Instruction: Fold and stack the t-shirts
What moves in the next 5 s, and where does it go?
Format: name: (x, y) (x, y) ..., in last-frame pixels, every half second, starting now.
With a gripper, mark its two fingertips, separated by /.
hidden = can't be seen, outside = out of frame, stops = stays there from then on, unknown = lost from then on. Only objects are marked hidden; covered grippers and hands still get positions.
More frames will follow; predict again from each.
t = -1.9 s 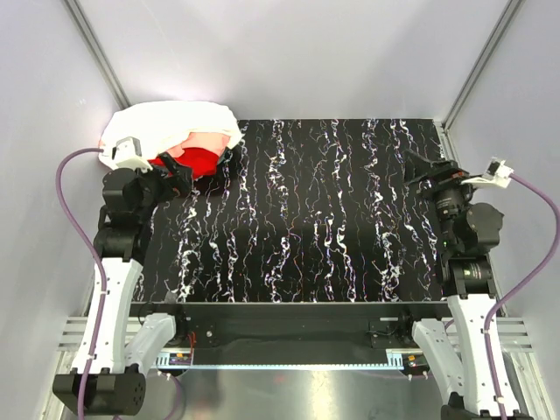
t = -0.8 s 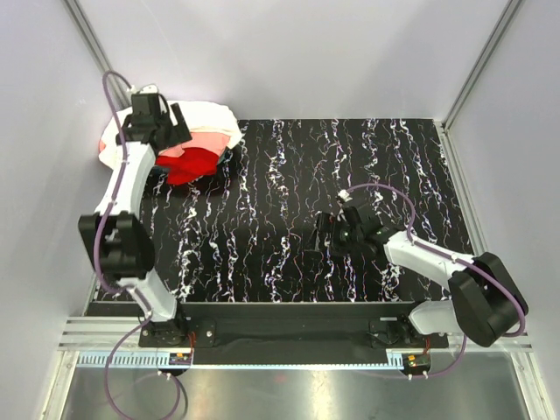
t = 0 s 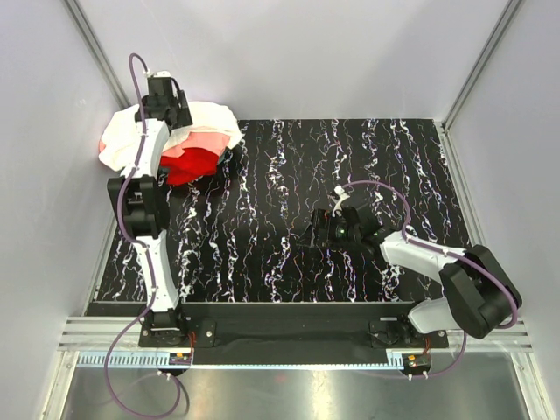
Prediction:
white t-shirt with robot print: (166, 129) (166, 129) (166, 129) (171, 125) (186, 110) (220, 134) (240, 180) (242, 186) (239, 186) (243, 170) (351, 142)
robot's left gripper: (162, 126)/(183, 121) (164, 136)/(190, 130) (164, 131)/(189, 125) (179, 130)/(180, 129) (173, 97)/(173, 96) (226, 83)/(231, 83) (221, 217)/(251, 219) (202, 233)/(233, 229) (186, 238)/(217, 230) (149, 239)/(181, 226) (151, 239)/(183, 227)
robot's right gripper: (298, 242)/(319, 245) (297, 242)/(318, 245) (297, 242)/(318, 245) (297, 243)/(318, 246) (296, 242)/(317, 245) (310, 233)/(332, 237) (334, 193)/(361, 202) (294, 232)/(319, 239) (275, 234)/(284, 236) (269, 141)/(269, 141) (393, 96)/(423, 113)

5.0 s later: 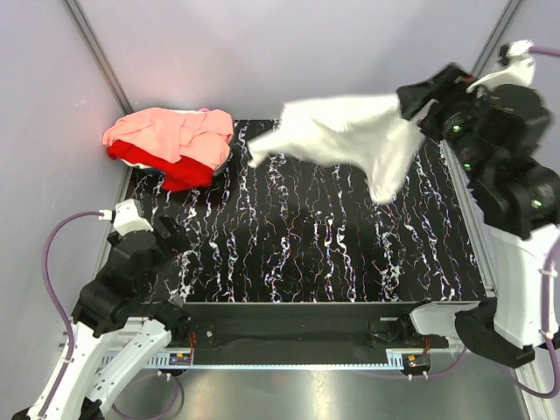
white t-shirt with robot print: (350, 136) (373, 226) (373, 227) (373, 227) (374, 228) (331, 220) (330, 240) stops
robot's left gripper: (150, 239)/(183, 227) (156, 237)/(189, 226) (162, 236)/(195, 227) (162, 236)/(195, 227) (161, 235)/(194, 226) (160, 235)/(193, 226) (159, 236)/(192, 226) (192, 237)/(222, 231) (223, 241)/(247, 232) (230, 239)/(248, 230) (238, 233)/(238, 233)
robot's right gripper: (396, 90)/(420, 103) (383, 196)/(408, 214) (297, 203)/(322, 208) (291, 206)/(312, 206) (297, 211)/(297, 211) (294, 171)/(294, 171) (395, 210)/(426, 229) (358, 239)/(386, 255) (352, 235)/(380, 249) (349, 238)/(378, 250) (350, 240)/(379, 252)

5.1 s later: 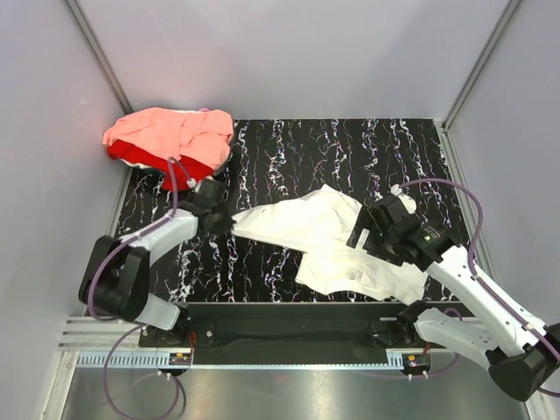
white t-shirt with robot print: (333, 243) (252, 235) (251, 234) (251, 234) (250, 234) (255, 233) (281, 243) (297, 248) (296, 244) (307, 227) (309, 226)
robot's left gripper: (231, 227)/(231, 227) (171, 207)/(171, 207) (175, 219)/(175, 219) (173, 221)/(173, 221) (172, 221)/(172, 221) (145, 177)/(145, 177) (92, 166)/(92, 166) (73, 196)/(73, 196) (142, 138)/(142, 138) (166, 146)/(193, 130) (181, 201)/(210, 190)
robot's right gripper: (349, 242)/(378, 254) (343, 275)/(371, 284) (326, 271)/(346, 276) (326, 270)/(337, 272) (327, 270)/(327, 270) (343, 202)/(343, 202) (462, 139)/(462, 139) outside (456, 90)/(456, 90) (361, 147)/(386, 152) (367, 140)/(395, 150)

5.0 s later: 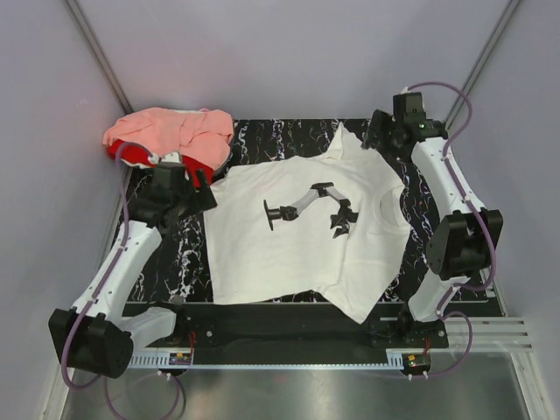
white t-shirt with robot print: (309, 226) (311, 226) (321, 227) (334, 230) stops
robot's left gripper: (185, 210)/(213, 199) (215, 229)/(241, 221) (222, 224)/(248, 219) (228, 207)/(254, 204) (233, 244)/(255, 241) (237, 235)/(258, 231) (237, 233)/(258, 229) (237, 232)/(257, 228) (236, 232)/(256, 228) (244, 200)/(267, 195) (249, 190)/(272, 188)
robot's right gripper: (364, 148)/(392, 158) (359, 197)/(381, 212) (400, 210)/(412, 232) (410, 209)/(427, 230) (380, 157)/(396, 171) (371, 159)/(385, 171) (362, 158)/(375, 170) (343, 143)/(356, 155) (339, 145)/(352, 157) (364, 164)/(383, 173) (369, 171)/(389, 177)

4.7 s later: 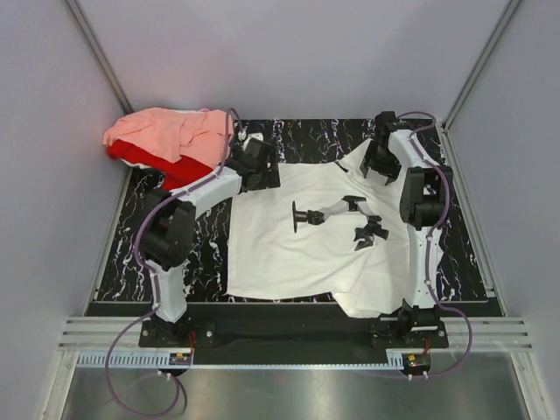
white t-shirt with robot print: (335, 230) (336, 222) (337, 217) (337, 216) (337, 216) (337, 216) (336, 215) (327, 214) (321, 215) (320, 215) (311, 215)
robot's left gripper: (250, 185)/(274, 183) (242, 176)/(264, 172) (243, 159)/(266, 155) (238, 155)/(267, 150) (221, 262)/(247, 257) (225, 276)/(246, 269) (238, 269)/(238, 269) (204, 252)/(204, 252) (200, 248)/(200, 248) (201, 246)/(201, 246) (178, 230)/(178, 230)
robot's right gripper: (366, 177)/(386, 184) (371, 161)/(391, 168) (376, 141)/(397, 152) (392, 127)/(417, 144) (335, 264)/(364, 274) (348, 273)/(378, 285) (349, 275)/(378, 287) (350, 284)/(377, 294) (343, 308)/(366, 309) (342, 315)/(365, 316) (341, 310)/(365, 308)

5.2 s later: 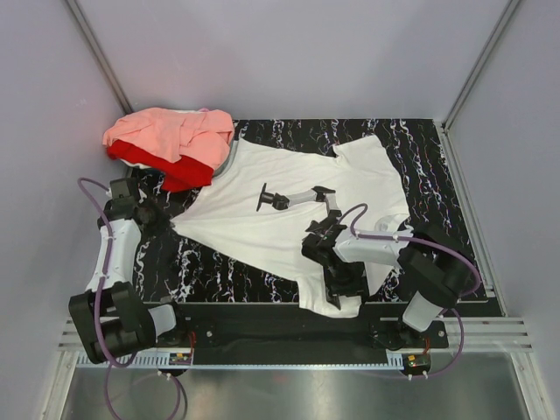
white t-shirt with robot print: (306, 215) (306, 215) (306, 214) (306, 211) (310, 208) (313, 222) (313, 217) (316, 208) (317, 178) (331, 161) (339, 192)
robot's left gripper: (172, 225)/(172, 225) (172, 225)/(172, 225) (175, 226)/(175, 226) (199, 237)/(199, 237) (189, 252)/(189, 252) (197, 249)/(197, 249) (204, 233)/(204, 233) (203, 215)/(203, 215) (227, 147)/(227, 147) (205, 119)/(206, 119) (224, 223)/(224, 223)
robot's right gripper: (341, 307)/(363, 304) (345, 316)/(353, 315) (353, 304)/(353, 304) (371, 260)/(371, 260) (406, 232)/(406, 232) (381, 245)/(381, 245) (387, 226)/(387, 226) (394, 189)/(394, 189) (392, 131)/(392, 131) (459, 118)/(459, 118) (421, 204)/(421, 204)

